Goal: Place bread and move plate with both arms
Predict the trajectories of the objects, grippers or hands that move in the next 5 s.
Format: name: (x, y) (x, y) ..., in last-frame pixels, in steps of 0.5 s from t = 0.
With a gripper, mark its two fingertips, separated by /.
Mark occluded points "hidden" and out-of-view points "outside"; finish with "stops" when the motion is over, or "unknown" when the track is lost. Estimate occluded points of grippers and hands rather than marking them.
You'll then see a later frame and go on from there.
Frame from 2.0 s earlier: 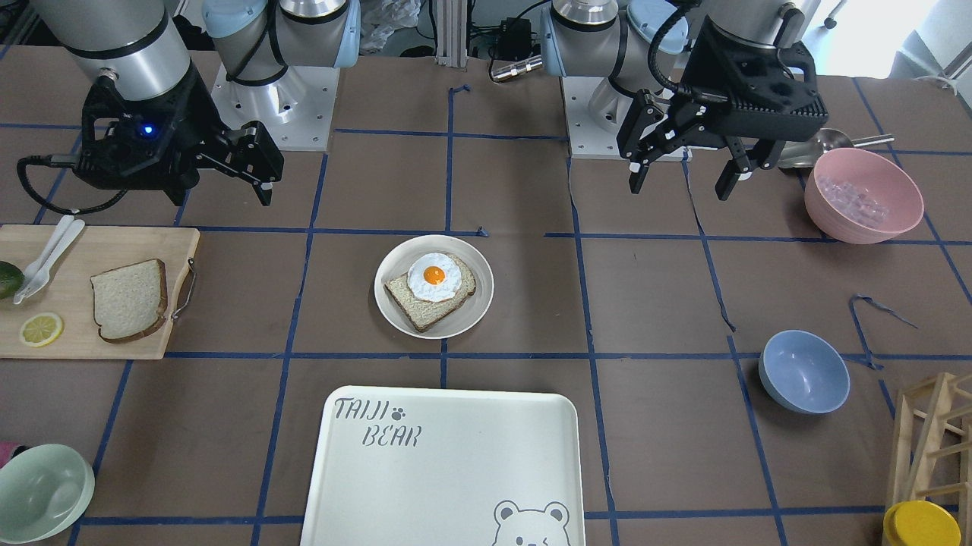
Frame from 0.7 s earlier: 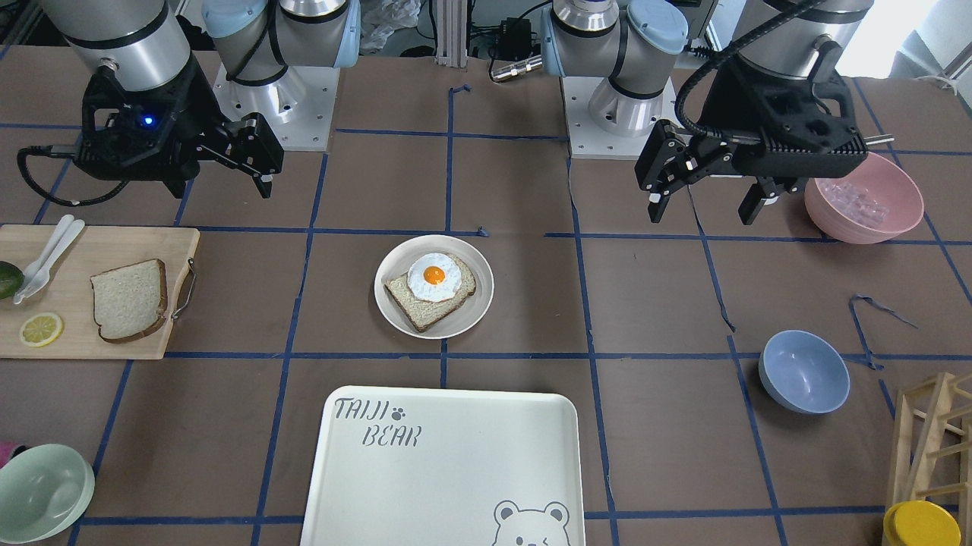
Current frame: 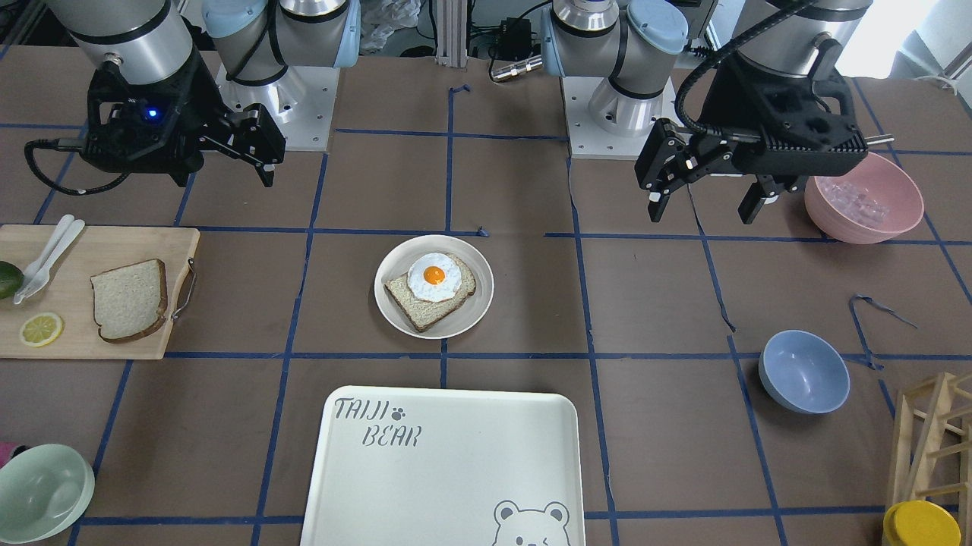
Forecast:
robot's right gripper: (268, 182)/(190, 182) (268, 181)/(191, 181) (261, 185)/(183, 184) (236, 197)/(158, 191) (195, 245)/(125, 237) (176, 277)/(110, 271) (178, 294)/(119, 287) (173, 302)/(126, 296) (173, 303)/(132, 298) (165, 303)/(147, 301) (155, 303)/(148, 302)

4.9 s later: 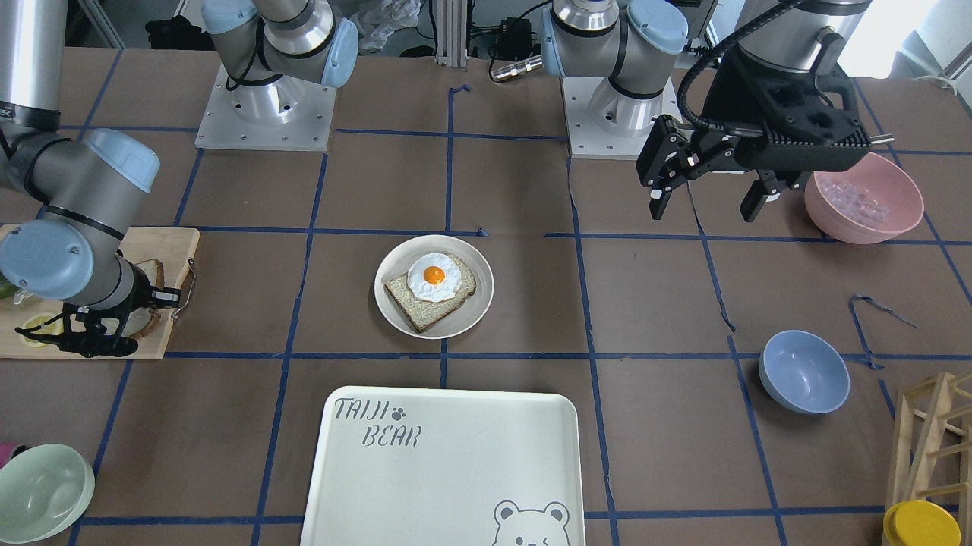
plain bread slice: (131, 299) (115, 300) (142, 293) (257, 272) (351, 259) (411, 262) (430, 267) (431, 274) stops
robot's left gripper: (739, 217)/(657, 214) (740, 216)/(658, 214) (741, 217)/(659, 214) (742, 216)/(659, 213) (739, 215)/(657, 212) (737, 214)/(655, 211) (734, 217)/(653, 214) (733, 217)/(653, 214) (734, 216)/(653, 213) (722, 221)/(642, 217) (682, 260)/(611, 254)
robot's right gripper: (157, 302)/(150, 302) (139, 302)/(132, 301) (129, 293)/(124, 292) (235, 266)/(230, 265) (380, 251)/(376, 248) (434, 258)/(431, 255) (444, 262)/(441, 259) (451, 273)/(435, 258) (446, 298)/(400, 265) (382, 283)/(320, 265) (335, 251)/(262, 247)

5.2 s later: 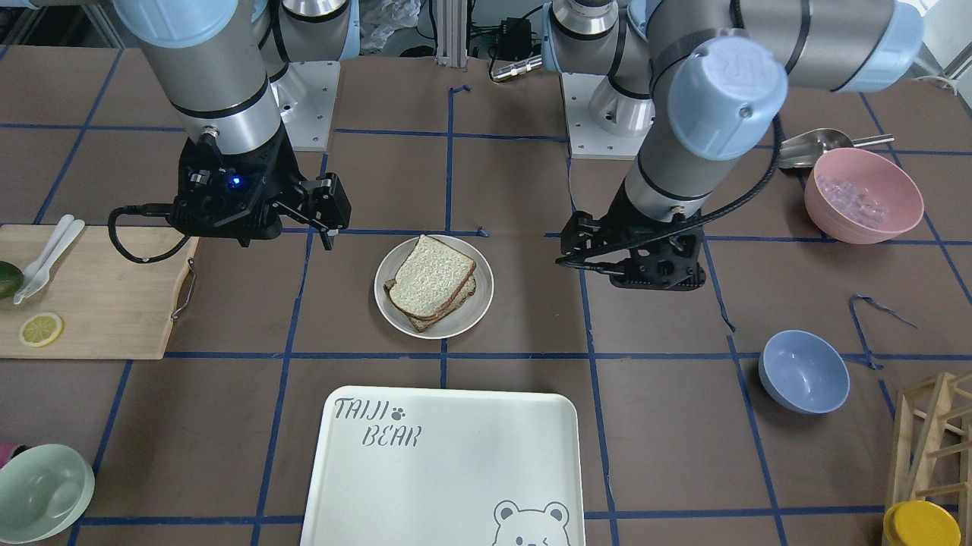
plain bread slice: (431, 278) (431, 278) (432, 277) (434, 277) (436, 277) (436, 286) (436, 295) (430, 329) (419, 384) (424, 433) (430, 472)
round white plate: (434, 285) (434, 285) (436, 285) (438, 285) (441, 286) (443, 295) (445, 304) (443, 339) (437, 394) (442, 441) (448, 476)
bread slice with egg topping: (431, 290) (431, 290) (433, 290) (435, 290) (438, 290) (441, 299) (444, 307) (441, 343) (434, 399) (440, 446) (447, 482)
fried egg: hidden hidden hidden hidden hidden hidden (448, 300) (444, 331) (437, 385) (444, 433) (451, 470)
robot's left gripper: (649, 267)/(582, 263) (564, 275)/(510, 276) (534, 276)/(486, 279) (523, 276)/(479, 279) (504, 279)/(488, 280) (499, 279)/(497, 279) (505, 288)/(503, 288) (500, 311)/(498, 311) (498, 365)/(496, 365) (505, 441)/(503, 441) (508, 451)/(505, 452)
robot's right gripper: (329, 245)/(254, 242) (302, 232)/(224, 234) (268, 202)/(188, 206) (266, 160)/(189, 159) (268, 163)/(192, 163) (267, 152)/(189, 153) (271, 163)/(191, 164) (284, 174)/(207, 178) (283, 184)/(206, 188) stops

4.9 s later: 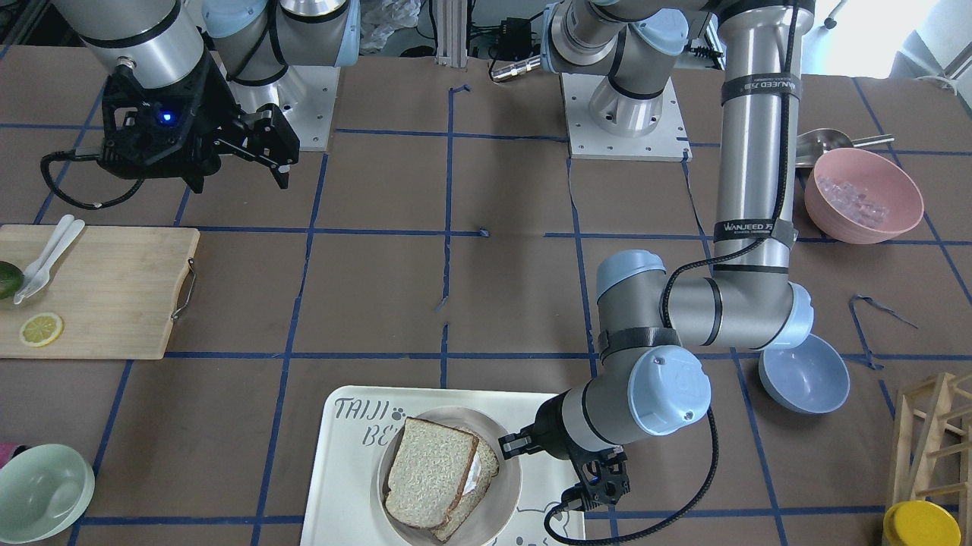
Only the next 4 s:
robot's left gripper: (508, 451)/(506, 452) (523, 448)/(497, 456) (581, 399)/(527, 415) (626, 278)/(564, 290) (668, 198)/(595, 195) (680, 181)/(606, 175) (691, 201)/(617, 198) (704, 203)/(629, 204) (709, 203)/(633, 204)
robot's right gripper: (283, 184)/(206, 188) (271, 165)/(192, 167) (273, 179)/(196, 178) (286, 193)/(209, 195) (293, 191)/(217, 195) (276, 200)/(199, 201) (264, 201)/(184, 200) (265, 205)/(185, 203) (259, 194)/(175, 194)

